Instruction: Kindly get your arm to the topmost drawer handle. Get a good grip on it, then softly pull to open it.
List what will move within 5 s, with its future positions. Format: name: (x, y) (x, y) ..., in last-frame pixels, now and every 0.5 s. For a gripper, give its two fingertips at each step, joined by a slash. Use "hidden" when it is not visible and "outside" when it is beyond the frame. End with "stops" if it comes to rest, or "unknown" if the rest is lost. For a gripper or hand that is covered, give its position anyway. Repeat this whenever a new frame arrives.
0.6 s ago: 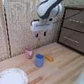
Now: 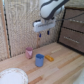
gripper: (47, 34)/(41, 36) (51, 33)/(45, 36) (53, 30)/(46, 34) (56, 30)/(50, 35) (59, 28)/(54, 34) (61, 26)/(55, 33) (63, 23)/(58, 30) (67, 20)/(62, 28) (74, 18)/(69, 25) (79, 17)/(75, 24) (81, 16)/(77, 24)

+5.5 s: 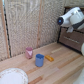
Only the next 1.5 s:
brown fabric drawer: (75, 20) (75, 21) (73, 22) (71, 24)
gripper: (79, 19)/(76, 25) (77, 21)/(76, 22) (72, 23)/(71, 24) (69, 24)/(69, 25)

